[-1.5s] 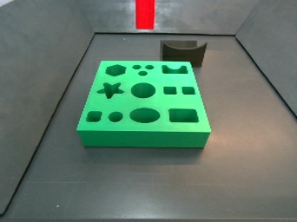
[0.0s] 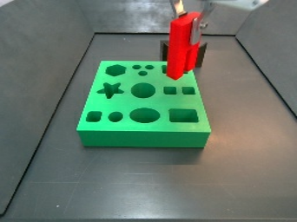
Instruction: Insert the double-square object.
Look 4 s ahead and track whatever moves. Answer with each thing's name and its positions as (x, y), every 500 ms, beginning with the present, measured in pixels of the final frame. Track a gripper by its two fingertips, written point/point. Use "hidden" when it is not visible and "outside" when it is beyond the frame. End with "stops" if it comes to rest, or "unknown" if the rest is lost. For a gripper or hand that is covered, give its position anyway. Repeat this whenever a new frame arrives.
red double-square peg: (183, 45) (181, 53) (180, 61) (183, 64) (185, 67) (180, 67) (178, 72) (180, 82) (181, 89)
white robot gripper: (194, 44)/(183, 32) (188, 54)/(181, 43) (185, 62)/(181, 53) (187, 66)/(184, 56) (188, 69)/(185, 59) (183, 69)/(181, 59) (181, 74)/(179, 64) (183, 84)/(181, 74) (184, 90)/(182, 80)

